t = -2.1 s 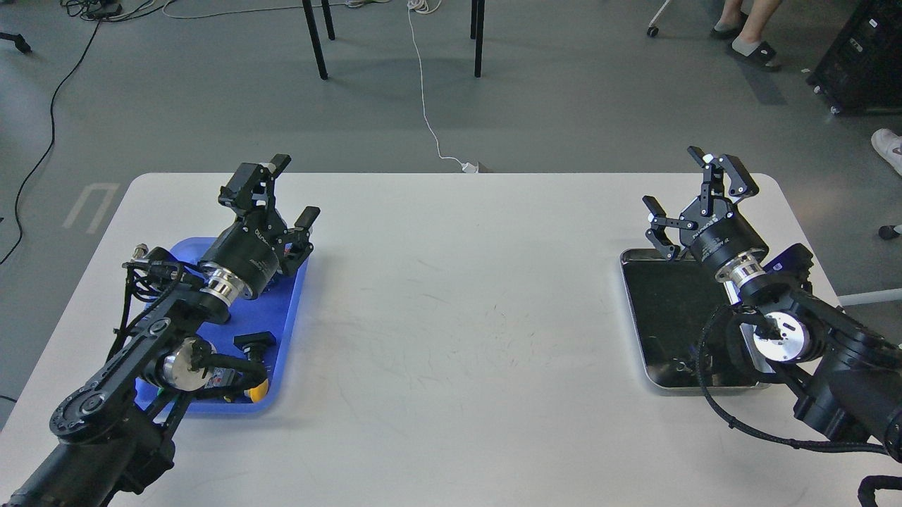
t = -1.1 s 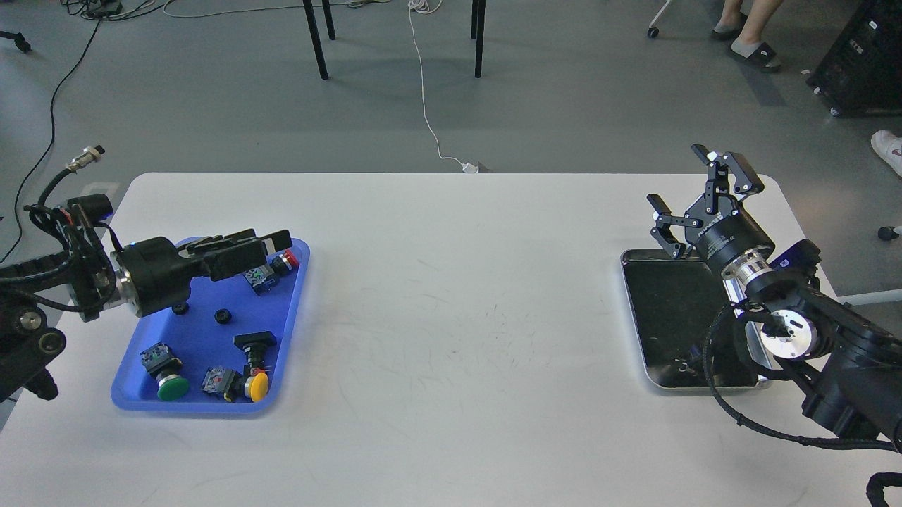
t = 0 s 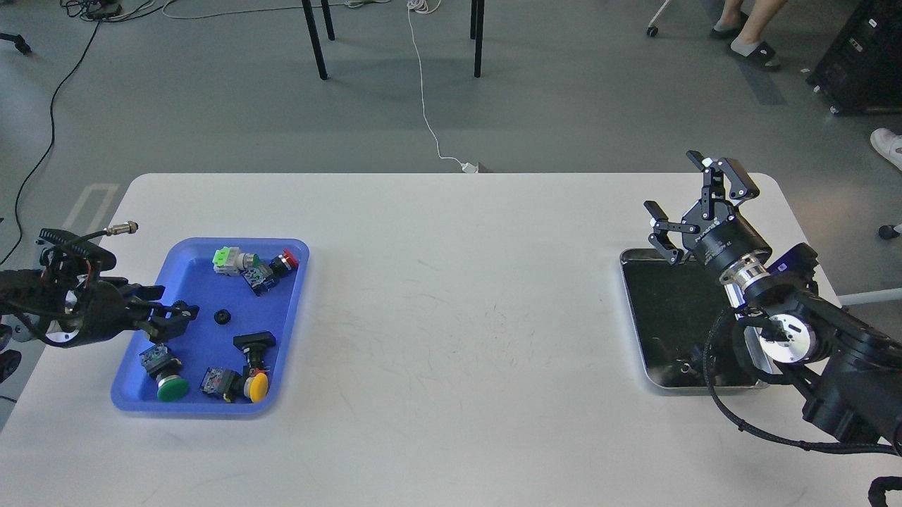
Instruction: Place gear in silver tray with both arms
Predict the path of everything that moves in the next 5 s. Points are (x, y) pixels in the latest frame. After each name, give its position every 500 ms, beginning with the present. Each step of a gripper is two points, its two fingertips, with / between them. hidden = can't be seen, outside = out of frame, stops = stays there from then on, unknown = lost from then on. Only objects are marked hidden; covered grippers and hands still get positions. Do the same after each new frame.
small black gear: (180, 307) (180, 307) (180, 307) (184, 303) (215, 269) (379, 269) (471, 329) (498, 352) stops
robot's left gripper: (195, 309)/(163, 292) (197, 312)/(169, 299) (191, 308)/(172, 299) (183, 310)/(178, 307) (222, 266)/(217, 262) (386, 270)/(383, 264) (475, 322)/(472, 316) (508, 348)/(505, 342) (503, 347)/(498, 335) (506, 361)/(489, 321) (515, 301)/(484, 267)
robot's right gripper: (689, 154)/(649, 200) (689, 155)/(649, 200) (686, 156)/(646, 202) (689, 155)/(648, 201) (689, 153)/(649, 199) (687, 118)/(644, 166) outside/(573, 58) (584, 9)/(556, 75) (588, 22)/(561, 85) (594, 31)/(566, 93) (645, 35)/(614, 97)

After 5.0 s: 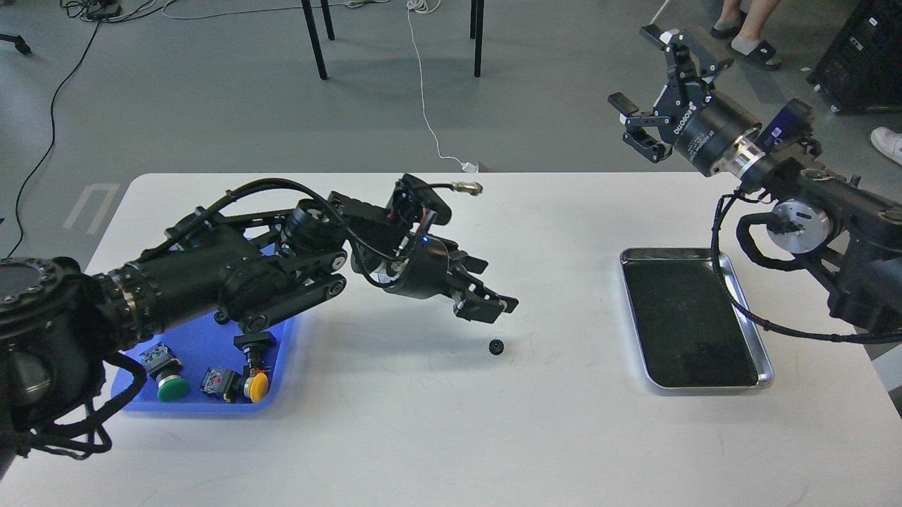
small black gear: (496, 346) (496, 346) (496, 346) (496, 346) (496, 346) (495, 347) (497, 345) (549, 295) (660, 272) (673, 299) (671, 299)
robot's left gripper: (514, 295)/(483, 262) (329, 141)/(332, 180) (198, 166)/(239, 211) (209, 164)/(250, 209) (212, 165)/(254, 210) (212, 169)/(254, 214) (213, 170)/(254, 214) (216, 169)/(257, 213) (229, 171)/(269, 216) stops
robot's right gripper: (646, 37)/(615, 99) (634, 119)/(627, 170) (527, 249)/(564, 242) (508, 351)/(532, 313) (487, 364)/(501, 328) (489, 364)/(498, 340) (492, 357)/(495, 349) (549, 293)/(552, 286) (667, 274)/(671, 266) (675, 298)/(680, 291) (662, 315)/(681, 282)

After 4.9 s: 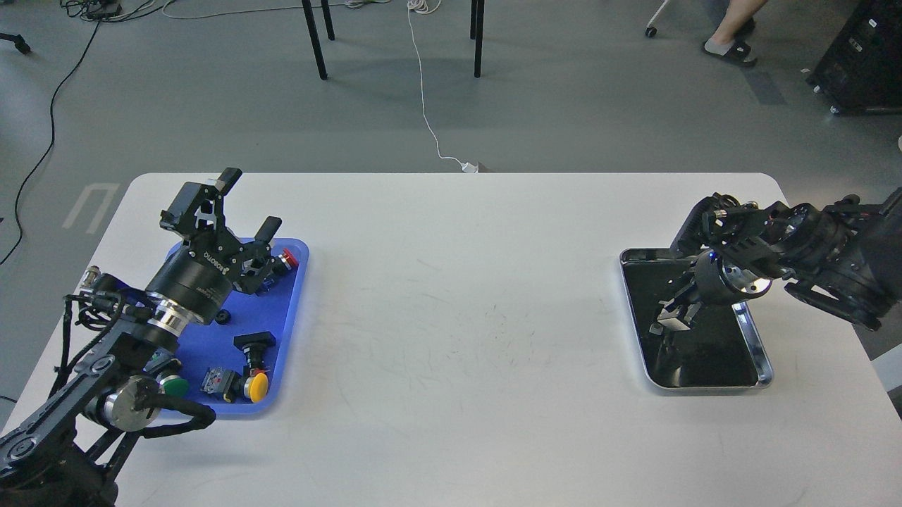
small black gear: (223, 317) (223, 317) (223, 317) (223, 317) (223, 317) hidden (223, 317) (223, 317) (228, 313) (242, 297) (313, 270)
robot's left gripper: (235, 173)/(274, 218) (234, 173)/(274, 218) (228, 170)/(268, 215) (235, 159)/(250, 198) (257, 284)/(219, 258) (246, 316)/(214, 291) (235, 319)/(205, 299) (233, 326)/(212, 310) (229, 320)/(224, 317) (245, 296)/(240, 292) (310, 256)/(305, 250)
robot's right gripper: (662, 315)/(680, 285) (655, 300)/(679, 261) (575, 213)/(613, 199) (557, 184)/(556, 228) (557, 203)/(554, 247) stops

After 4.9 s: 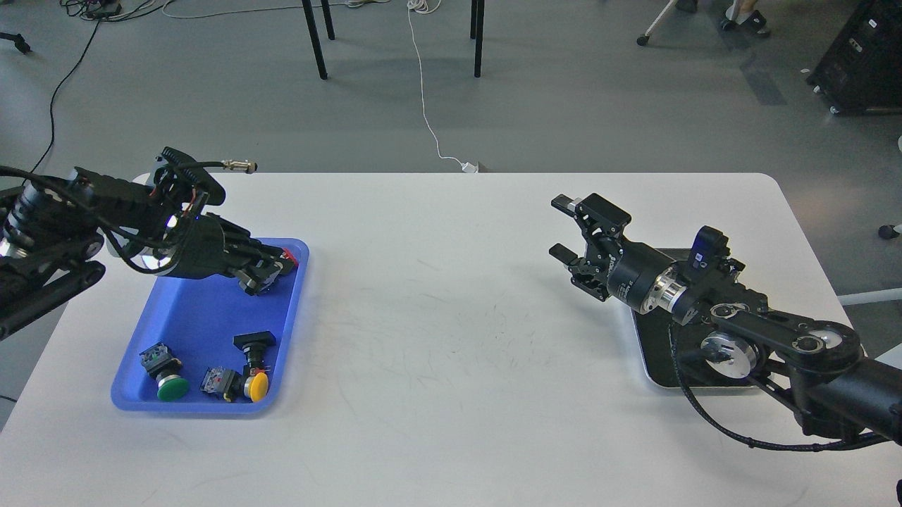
small black gear: (287, 265) (432, 295) (517, 328) (518, 340) (504, 346) (495, 354) (489, 354) (489, 353) (489, 353) hidden (489, 353)
robot's left gripper: (288, 264)/(283, 259) (450, 272)/(446, 264) (548, 340)/(546, 331) (496, 326)/(492, 318) (512, 339)/(507, 331) (506, 360)/(493, 337) (538, 359)/(510, 320) (410, 188)/(395, 220) (245, 131)/(274, 178) (225, 125)/(258, 174) (226, 126)/(260, 174)
robot's right gripper: (556, 201)/(552, 246) (589, 130)/(571, 182) (603, 44)/(569, 105) (603, 49)/(569, 109) (601, 55)/(568, 114) (605, 65)/(572, 124) (620, 62)/(586, 121) (601, 160)/(599, 207) (505, 285)/(540, 276) (467, 351)/(491, 309) (472, 373)/(487, 330)

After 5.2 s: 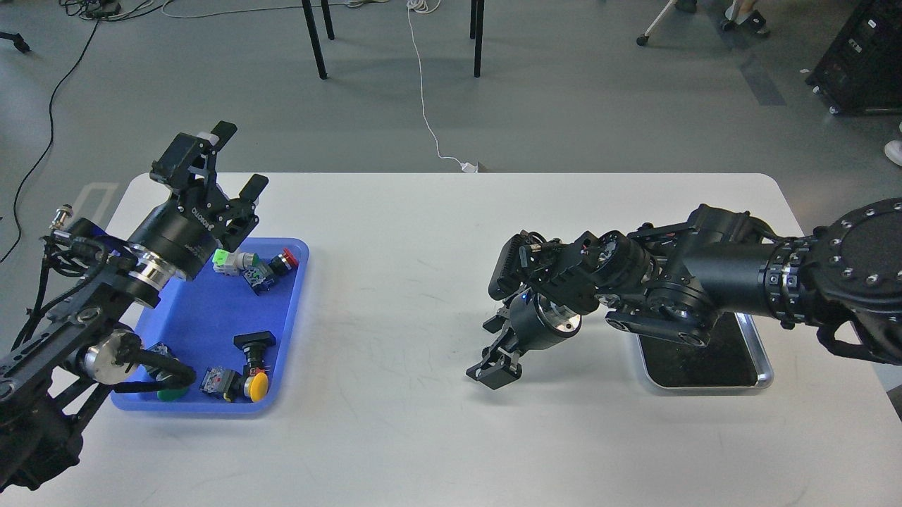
small black gear: (489, 353) (489, 353) (489, 353) (489, 353) (488, 351) (519, 309) (661, 297) (694, 338) (694, 346) (693, 345) hidden
robot's left gripper: (227, 127)/(260, 175) (228, 128)/(260, 177) (232, 130)/(264, 178) (234, 131)/(266, 179) (234, 131)/(266, 179) (238, 127)/(271, 176) (243, 127)/(275, 175) (251, 129)/(283, 178) (252, 129)/(284, 178) (260, 135)/(292, 183) (289, 180)/(320, 224)
robot's right gripper: (475, 373)/(487, 338) (476, 368)/(485, 342) (489, 368)/(498, 341) (486, 367)/(494, 346) (487, 362)/(490, 352) (507, 307)/(512, 297) (671, 303)/(676, 292) (690, 345)/(698, 333) (686, 355)/(709, 317) (576, 235)/(607, 240) (607, 154)/(584, 205)

